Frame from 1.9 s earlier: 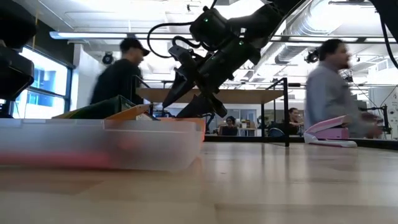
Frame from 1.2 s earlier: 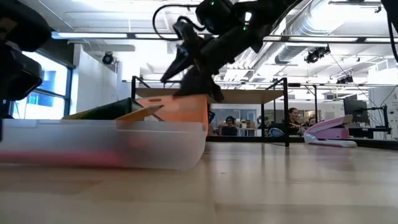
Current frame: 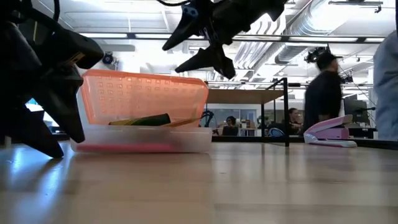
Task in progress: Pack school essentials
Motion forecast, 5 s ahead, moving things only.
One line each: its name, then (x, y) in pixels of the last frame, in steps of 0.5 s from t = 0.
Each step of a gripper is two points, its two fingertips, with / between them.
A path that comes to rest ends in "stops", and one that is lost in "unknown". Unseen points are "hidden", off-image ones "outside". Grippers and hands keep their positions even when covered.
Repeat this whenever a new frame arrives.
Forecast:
translucent pencil box with orange lid: (142, 114) (141, 124) (141, 127) (141, 127) (141, 127) (141, 127) (141, 128) stops
robot's left gripper: (60, 150)/(80, 137) outside/(23, 134) (37, 105)/(53, 87) (55, 71)/(65, 56) (87, 67)/(92, 58) (95, 78)/(100, 72) (96, 80)/(100, 75) (94, 80)/(98, 75) (85, 82)/(89, 75) (50, 109)/(58, 103) (66, 123)/(75, 119)
robot's right gripper: (163, 49)/(175, 69) (163, 42)/(174, 62) (192, 60)/(204, 80) (199, 74)/(212, 88) (203, 109)/(205, 110) (189, 129)/(189, 129) (192, 124)/(192, 124) (192, 123)/(192, 123) (200, 97)/(200, 97) (206, 112)/(206, 112) (204, 124)/(204, 124)

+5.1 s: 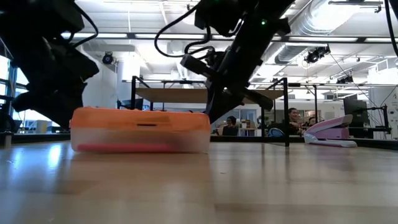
pink pen: (124, 147) (114, 148) (114, 148) (114, 148) (114, 148) (114, 148) (115, 148) (120, 148) (126, 148) stops
robot's left gripper: (71, 124)/(81, 120) (80, 123)/(89, 120) (75, 119)/(83, 115) (102, 72)/(107, 63) (114, 70)/(117, 66) (112, 79)/(113, 79) (102, 105)/(102, 105) (103, 112)/(103, 112) (105, 92)/(105, 92) (104, 52)/(104, 52) outside
robot's right gripper: (204, 124)/(204, 124) (206, 123)/(206, 123) (211, 111)/(211, 111) (184, 69)/(184, 69) (179, 68)/(179, 68) (178, 91)/(178, 91) (182, 107)/(182, 107) (187, 122)/(187, 122) (190, 112)/(190, 112) (183, 72)/(183, 72) outside

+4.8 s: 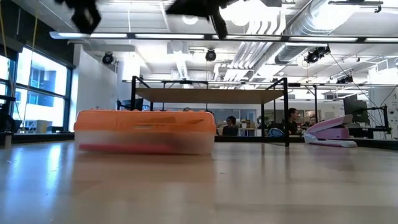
robot's left gripper: outside outside (89, 8)/(89, 8) (99, 27)/(99, 27) (103, 36)/(103, 36) (101, 53)/(101, 53) stops
robot's right gripper: (166, 16)/(166, 16) outside outside outside outside (294, 25)/(294, 25) (305, 33)/(305, 33) (309, 40)/(309, 40) (306, 63)/(306, 63) stops

